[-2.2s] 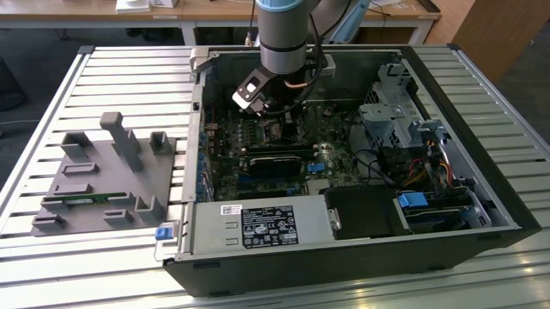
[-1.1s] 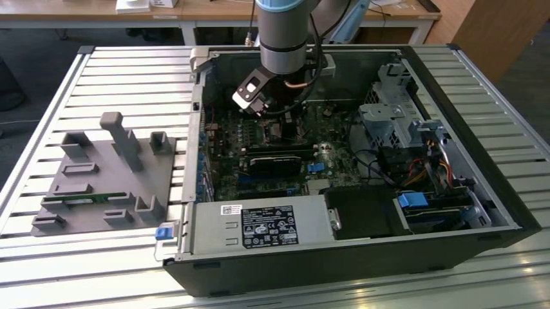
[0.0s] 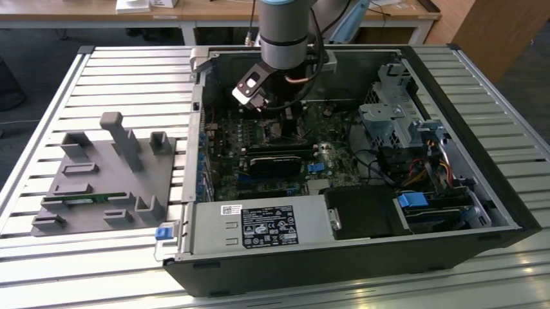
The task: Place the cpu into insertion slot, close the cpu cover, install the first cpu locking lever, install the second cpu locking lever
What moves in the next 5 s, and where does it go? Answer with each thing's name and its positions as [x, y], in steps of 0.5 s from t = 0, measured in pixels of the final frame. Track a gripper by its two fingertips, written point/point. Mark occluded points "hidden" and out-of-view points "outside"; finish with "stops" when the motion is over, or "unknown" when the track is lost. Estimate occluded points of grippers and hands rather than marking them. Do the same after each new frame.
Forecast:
gripper: [286, 143]/[283, 126] [286, 139]/[284, 130] [285, 136]/[285, 133] [285, 134]/[285, 133] [285, 133]/[285, 133] [285, 133]/[285, 133] [285, 132]/[285, 132] stops

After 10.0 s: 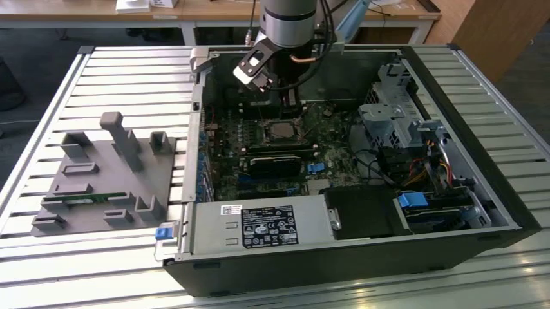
gripper: [286, 122]/[286, 122] [286, 122]/[286, 121] [286, 121]/[286, 120] [286, 120]/[286, 119] [286, 119]/[286, 118] [286, 118]/[286, 117] [286, 116]/[286, 116] [287, 115]/[286, 115] stops

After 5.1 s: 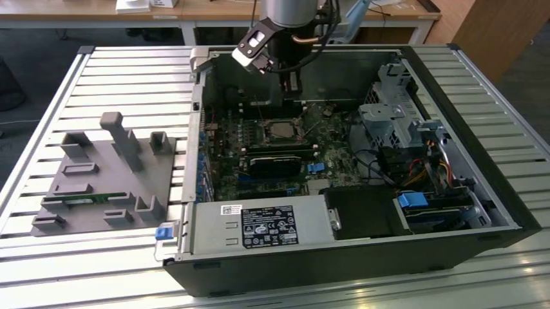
gripper: [287, 111]/[287, 110] [287, 109]/[287, 108] [289, 109]/[289, 108] [293, 108]/[292, 108] [294, 108]/[294, 108] [297, 108]/[296, 107] [298, 108]/[298, 107] [299, 108]/[299, 107] stops

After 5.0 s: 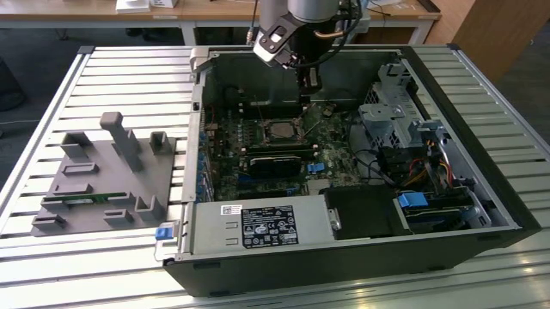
gripper: [303, 108]/[302, 107] [305, 108]/[305, 107] [305, 108]/[305, 108] [307, 109]/[306, 108] [308, 109]/[308, 108] [309, 109]/[309, 108] [310, 109]/[310, 108] [311, 109]/[311, 108] [313, 109]/[313, 108] stops

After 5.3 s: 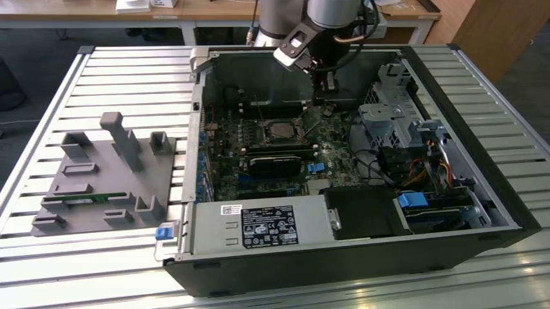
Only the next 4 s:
gripper: [317, 110]/[316, 109] [318, 111]/[318, 110] [319, 111]/[319, 110] [320, 111]/[320, 110] [322, 111]/[322, 110] [323, 111]/[323, 110] [325, 111]/[325, 110] stops

